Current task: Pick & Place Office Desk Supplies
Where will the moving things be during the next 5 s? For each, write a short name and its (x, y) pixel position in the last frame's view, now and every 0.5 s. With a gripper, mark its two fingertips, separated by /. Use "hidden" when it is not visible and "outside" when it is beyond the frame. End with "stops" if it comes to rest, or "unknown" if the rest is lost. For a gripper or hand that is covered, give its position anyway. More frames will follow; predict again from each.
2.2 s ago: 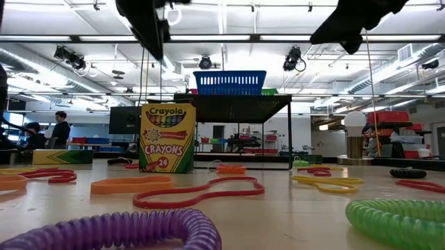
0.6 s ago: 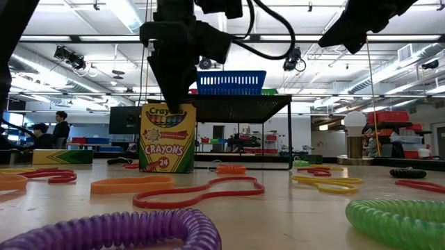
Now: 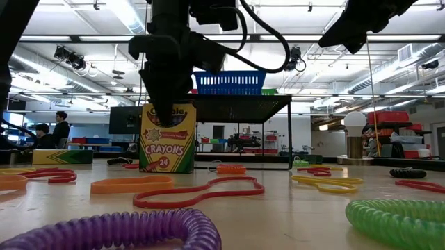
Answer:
Crayola 24 crayon box: (168, 138) (178, 53) (195, 8) (206, 67) (207, 79) hidden hidden hidden hidden hidden hidden
robot's left gripper: (170, 128)/(165, 127) (180, 44)/(176, 38) (192, 8)/(193, 3) (204, 66)/(205, 65) (209, 80)/(209, 80) (210, 86)/(210, 86) (213, 90)/(212, 91) (211, 89)/(210, 91) (214, 83)/(214, 85) (207, 65)/(208, 67) (213, 30)/(213, 30)
robot's right gripper: (320, 44)/(320, 45) (318, 42)/(318, 43) (312, 40)/(312, 41) (312, 47)/(312, 47) stops

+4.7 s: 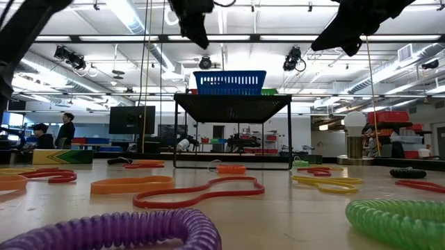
green spiral wrist coil: (410, 222) (410, 222) (410, 222) (410, 222) (410, 222) (410, 222) (410, 222) (410, 222) (407, 221) (284, 100) (217, 43)
robot's left gripper: (206, 48)/(208, 45) (209, 30)/(209, 30) (194, 49)/(194, 49) (174, 44)/(174, 43) (174, 47)/(174, 46) (172, 60)/(172, 60) (170, 65)/(170, 65) (154, 84)/(153, 83) (148, 82)/(148, 81) (152, 93)/(152, 92) (153, 97)/(153, 96)
robot's right gripper: (312, 48)/(312, 49) (312, 49)/(312, 49) (325, 55)/(325, 56) (383, 82)/(387, 86) outside outside (377, 130)/(357, 154) (411, 210)/(382, 210) (395, 222)/(389, 221) (254, 43)/(256, 47) (216, 32)/(218, 33)

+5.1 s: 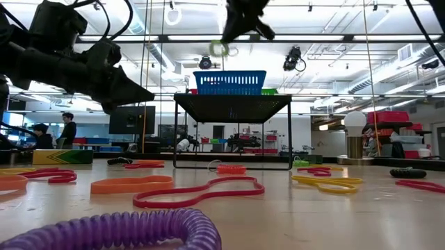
robot's left gripper: (153, 98)/(153, 97) (153, 99)/(153, 98) (153, 98)/(154, 97) (155, 85)/(155, 84) (163, 84)/(163, 84) (150, 84)/(150, 84) (103, 85)/(103, 85) (46, 143)/(33, 139) (64, 158)/(40, 153) (69, 174)/(28, 163) (76, 172)/(31, 166)
robot's right gripper: (222, 43)/(224, 44) (223, 83)/(225, 84) (213, 84)/(218, 86) (217, 52)/(225, 58) (224, 17)/(225, 17) (215, 9)/(215, 9) (267, 20)/(267, 20) (278, 33)/(278, 33) stops

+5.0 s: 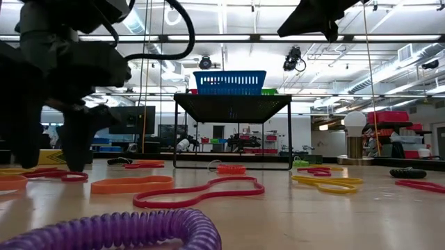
red rubber band: (55, 174) (56, 174) (66, 170) (97, 130) (163, 51) (209, 11) (221, 9) (216, 9) (225, 12) (220, 9) (227, 8)
robot's left gripper: (76, 172)/(31, 166) (84, 177)/(48, 180) (63, 173)/(62, 173) (105, 140)/(105, 140) (173, 28)/(173, 28) outside outside outside outside outside outside
robot's right gripper: (278, 34)/(278, 35) (278, 34)/(278, 34) (278, 34)/(278, 35) (278, 34)/(278, 35) (277, 31)/(277, 32) outside/(265, 1) outside outside/(227, 6) outside outside outside

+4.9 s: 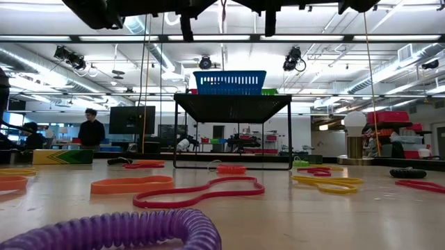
red rubber band: (224, 7) (238, 12) (245, 30) hidden hidden hidden hidden hidden hidden hidden hidden
robot's left gripper: outside (196, 5)/outside (182, 24)/(182, 23) (182, 25)/(182, 24) (182, 24)/(182, 23) (182, 23)/(182, 22) (180, 41)/(180, 41) (137, 36)/(137, 36) (42, 82)/(41, 77) outside outside
robot's right gripper: outside outside (245, 41)/(245, 41) (247, 87)/(248, 88) (244, 84)/(254, 91) (253, 47)/(256, 51) (258, 44)/(258, 45) (259, 44)/(259, 45) (259, 44)/(259, 46) (259, 44)/(259, 46) (256, 37)/(256, 38)

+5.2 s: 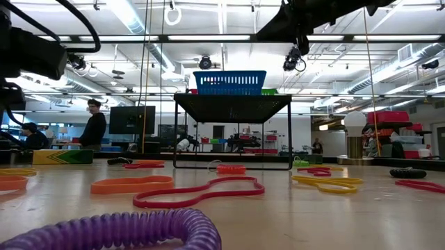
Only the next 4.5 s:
yellow rubber band: (13, 172) (13, 172) (33, 142) (53, 112) (74, 82) (147, 31) (185, 18) (210, 13) (215, 14) (216, 15)
robot's left gripper: outside (1, 155)/outside outside outside (90, 68)/(90, 68) (159, 4)/(159, 4) outside outside outside outside
robot's right gripper: (256, 37)/(256, 38) (256, 37)/(256, 38) (256, 37)/(256, 39) (256, 37)/(256, 39) (256, 36)/(256, 37) (255, 34)/(256, 36) (249, 2)/(250, 10) outside/(221, 9) outside/(211, 2) (211, 1)/(212, 2)

